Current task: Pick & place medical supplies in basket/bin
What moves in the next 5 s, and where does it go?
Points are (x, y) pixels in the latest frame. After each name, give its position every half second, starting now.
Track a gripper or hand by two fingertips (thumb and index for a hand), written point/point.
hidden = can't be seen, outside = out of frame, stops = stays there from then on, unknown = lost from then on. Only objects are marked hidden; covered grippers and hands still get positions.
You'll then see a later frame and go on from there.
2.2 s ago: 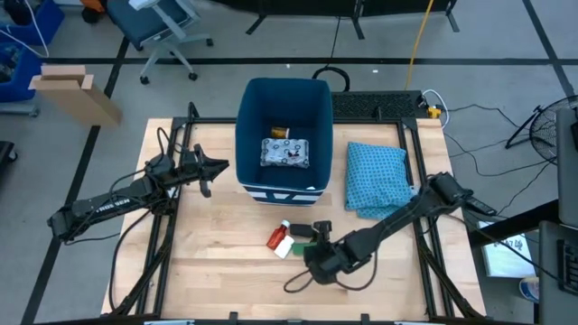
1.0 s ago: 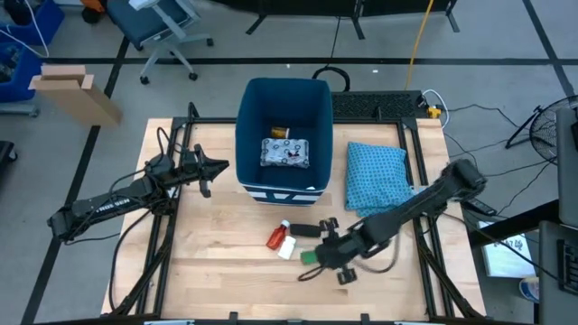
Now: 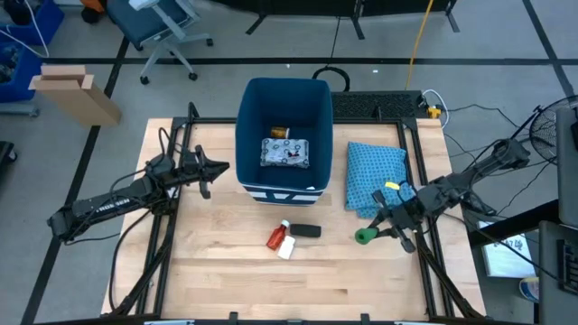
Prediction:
green bottle: (366, 236) (366, 236) (360, 211) (328, 157) (300, 124) (284, 110) (286, 123) (288, 132) (292, 124) stops
hand on the right: outside outside outside outside outside (321, 321)/(318, 305) (322, 319)/(319, 301) (324, 317)/(320, 297) (325, 316)/(323, 292) outside outside
robot's right gripper: (368, 238)/(365, 235) (367, 239)/(365, 235) (361, 218)/(360, 214) (327, 158)/(328, 153) (298, 112)/(299, 109) (290, 113)/(290, 109) (299, 136)/(298, 134) (299, 135)/(299, 130) (295, 104)/(296, 91) (329, 117)/(329, 112) (336, 172)/(336, 171)

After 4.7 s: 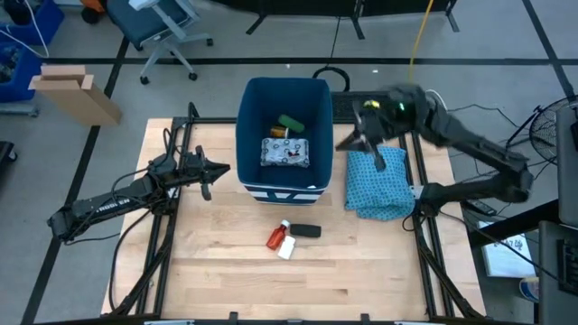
red bottle with white cap: (277, 236) (277, 236) (277, 236) (277, 236) (277, 236) (277, 236) (277, 236) hidden hidden hidden (260, 237)
robot's left gripper: (230, 166)/(230, 168) (230, 166)/(230, 168) (230, 166)/(230, 168) (224, 161)/(224, 163) (248, 188)/(248, 191) (281, 225)/(282, 227) (277, 230)/(280, 236) (275, 224)/(283, 239) (275, 229)/(282, 243) (275, 230)/(278, 239) (263, 228)/(264, 239)
robot's right gripper: (337, 146)/(336, 145) (337, 179)/(337, 179) (340, 181)/(340, 181) stops

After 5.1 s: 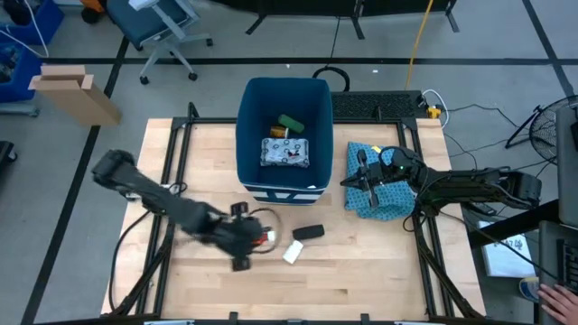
red bottle with white cap: (260, 237) (231, 214) (202, 190) (189, 161) (228, 124) (266, 119) hidden (294, 136) hidden hidden (297, 134)
hand on the right: (554, 322)/(542, 305) (554, 322)/(542, 306) (555, 322)/(543, 306) (555, 323)/(544, 307) (573, 323)/(564, 316) stops
robot's left gripper: (259, 232)/(260, 243) (225, 206)/(225, 218) (209, 186)/(209, 197) (195, 154)/(196, 164) (231, 117)/(238, 127) (281, 102)/(284, 111) (291, 124)/(292, 133) (293, 145)/(293, 152) (292, 137)/(292, 149) (261, 108)/(260, 129) (230, 145)/(230, 146)

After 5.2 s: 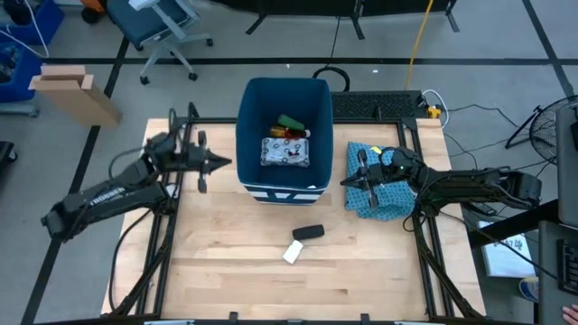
black bottle: (308, 232) (308, 232) (308, 232) (308, 232) (308, 232) (308, 233) (308, 236) (313, 239) (330, 235) (342, 215) (339, 198)
small white bottle: (293, 252) (293, 252) (293, 252) (293, 252) (293, 252) (293, 253) (295, 257) (300, 261) (298, 262) (293, 263) (288, 264)
robot's left gripper: (232, 160)/(232, 161) (228, 170)/(228, 170) (230, 174)/(230, 174) stops
robot's right gripper: (340, 181)/(340, 181) (340, 181)/(340, 181) (340, 178)/(340, 178) (338, 191)/(337, 186) (326, 234)/(323, 218) (319, 238)/(314, 222) (312, 242)/(308, 227) (315, 238)/(313, 233) (335, 237)/(332, 233) (345, 219)/(343, 214) (337, 202)/(336, 197)

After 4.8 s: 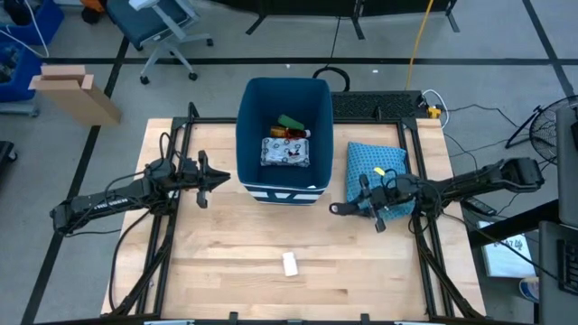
black bottle: (344, 209) (332, 181) (293, 122) (274, 120) (280, 139) stops
robot's left gripper: (230, 175)/(230, 177) (230, 175)/(230, 177) (230, 175)/(230, 177) (230, 175)/(230, 177) (230, 175)/(230, 177) (230, 175)/(230, 177) (231, 175)/(231, 178) (231, 176)/(231, 179) (230, 177)/(229, 179) (232, 168)/(231, 171) (263, 197)/(262, 201)
robot's right gripper: (345, 212)/(344, 207) (333, 184)/(332, 178) (294, 120)/(294, 115) (276, 125)/(276, 120) (284, 146)/(284, 142) (287, 147)/(287, 141) (290, 118)/(292, 104) (338, 137)/(338, 136) (358, 187)/(358, 187) (356, 188)/(356, 188) (356, 192)/(356, 192)

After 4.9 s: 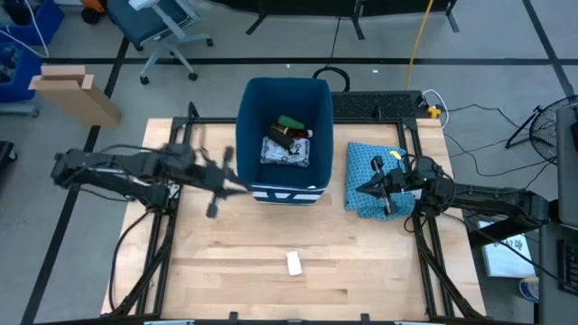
small white bottle: (294, 264) (294, 264) (294, 264) hidden hidden hidden hidden hidden hidden (216, 170) (214, 162)
robot's left gripper: (254, 188)/(254, 191) (297, 234)/(295, 238) (303, 265)/(285, 275) (304, 258)/(284, 261) (306, 262)/(287, 261) (300, 261)/(290, 261) (289, 247)/(279, 253) (243, 207)/(237, 220) (224, 194)/(219, 207) (219, 165)/(220, 176) (218, 162)/(219, 173)

